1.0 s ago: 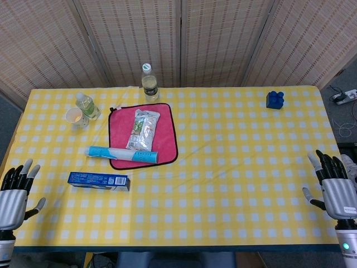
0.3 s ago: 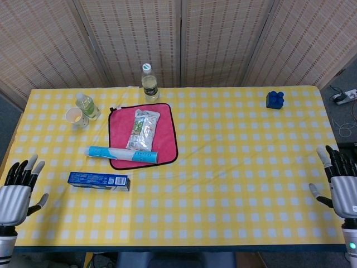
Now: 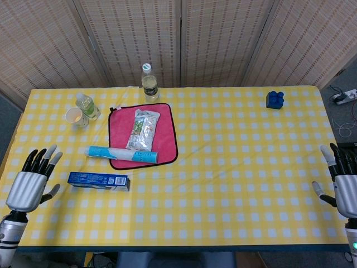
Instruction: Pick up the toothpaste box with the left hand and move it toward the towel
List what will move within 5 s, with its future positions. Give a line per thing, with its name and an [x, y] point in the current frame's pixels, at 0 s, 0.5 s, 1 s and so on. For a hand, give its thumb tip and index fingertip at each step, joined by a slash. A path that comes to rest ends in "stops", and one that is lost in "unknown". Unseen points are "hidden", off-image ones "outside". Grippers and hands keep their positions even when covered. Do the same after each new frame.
blue toothpaste box: [99, 181] [99, 181] [99, 181] [99, 182] [97, 178] [83, 170] [75, 168] [84, 172] [77, 164] [74, 165] [67, 172]
white patterned toothpaste tube: hidden hidden hidden hidden hidden hidden hidden [115, 174] [123, 170] [126, 167] [120, 173]
left robot hand: [59, 185]/[61, 153] [79, 183]/[89, 150] [85, 186]/[95, 161] [88, 188]/[96, 169] [86, 185]/[93, 167] [74, 178]/[82, 161] [73, 175]/[80, 162] [82, 178]/[89, 166] [74, 171]/[80, 157] [71, 172]/[77, 158] [66, 178]/[72, 162]

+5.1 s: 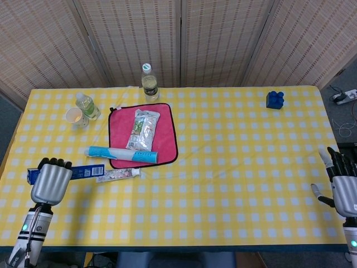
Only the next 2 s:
blue toothpaste box: [66, 174] [100, 186] [116, 191] [122, 189] [122, 189]
left robot hand: [65, 179]/[71, 164] [93, 191]/[102, 176] [101, 194]/[112, 173] [82, 189]/[91, 161] [63, 189]/[68, 159]
right robot hand: [312, 185]/[320, 150] [312, 185]/[320, 150] [312, 184]/[320, 149] [309, 184]/[316, 150] [305, 185]/[310, 150]

